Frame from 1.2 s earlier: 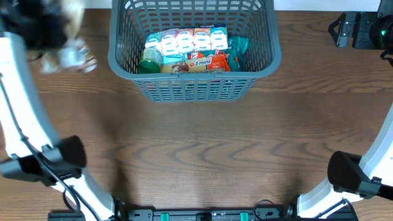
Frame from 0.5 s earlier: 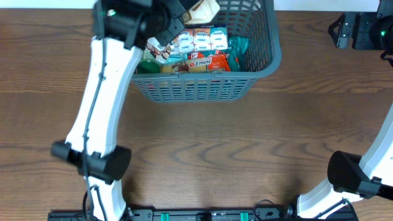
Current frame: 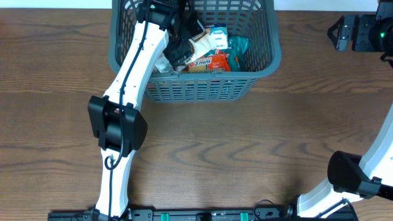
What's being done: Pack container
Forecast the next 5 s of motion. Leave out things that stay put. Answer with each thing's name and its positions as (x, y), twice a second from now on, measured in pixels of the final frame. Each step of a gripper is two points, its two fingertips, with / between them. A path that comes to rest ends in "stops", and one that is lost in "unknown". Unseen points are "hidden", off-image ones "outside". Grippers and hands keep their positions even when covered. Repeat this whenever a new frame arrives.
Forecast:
robot's left gripper: (164, 39)/(180, 62) (69, 17)/(111, 31) (48, 60)/(91, 62) (72, 107)/(110, 109) (79, 120)/(116, 122) stops
robot's right gripper: (337, 31)/(380, 31) outside (315, 22)/(356, 25) (272, 62)/(309, 60) (267, 114)/(299, 114) (268, 114)/(301, 113) (269, 117)/(302, 117) (282, 140)/(318, 138) (272, 123)/(305, 119) (267, 127)/(301, 120) (267, 127)/(300, 120)

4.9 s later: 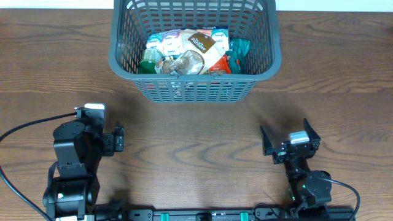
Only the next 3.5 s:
robot's left gripper: (80, 121)/(116, 123) (80, 121)/(116, 123) (80, 121)/(116, 123) (80, 121)/(116, 123) (90, 133)/(126, 137) (95, 119)/(131, 124) (106, 121)/(139, 128) (106, 121)/(139, 127)

